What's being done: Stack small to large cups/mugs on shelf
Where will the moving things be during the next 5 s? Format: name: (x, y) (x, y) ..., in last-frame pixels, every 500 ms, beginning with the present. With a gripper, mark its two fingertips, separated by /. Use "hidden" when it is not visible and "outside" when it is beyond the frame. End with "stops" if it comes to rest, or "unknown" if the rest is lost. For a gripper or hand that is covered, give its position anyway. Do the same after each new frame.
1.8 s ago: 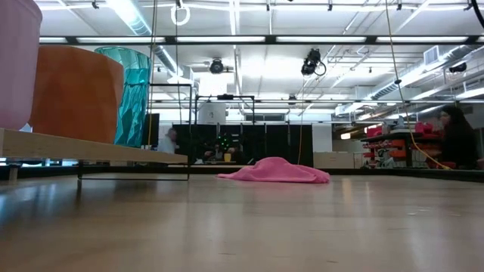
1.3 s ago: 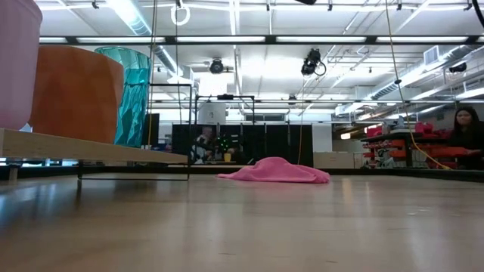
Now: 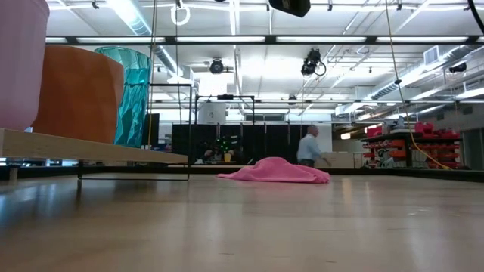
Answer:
robot's right gripper: outside outside (118, 30)/(118, 31) (65, 24)/(66, 24) (50, 8)/(51, 9) (49, 6)/(50, 7) (61, 19)/(61, 20) outside outside (53, 4)/(54, 6) outside

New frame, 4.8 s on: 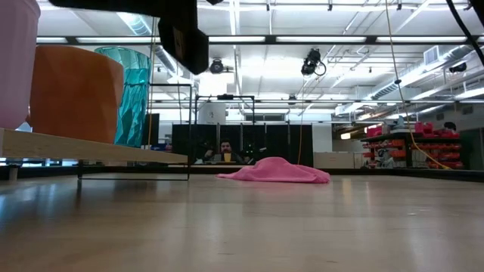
robot's left gripper: outside outside outside outside outside outside outside outside (134, 4)/(135, 3) outside outside

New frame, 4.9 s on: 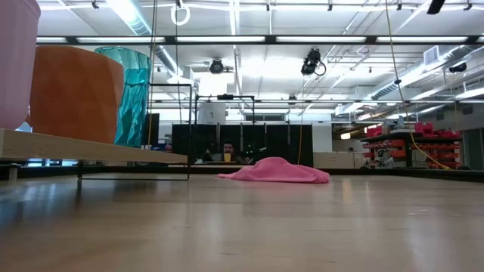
robot's left gripper: outside (51, 7)/(53, 6) (87, 50)/(88, 49) (90, 77)/(92, 77) (90, 95)/(91, 95) (90, 102)/(92, 102) stops
robot's right gripper: outside outside (382, 12)/(382, 14) (370, 53)/(370, 54) (368, 73)/(368, 74) (368, 79)/(368, 80) stops

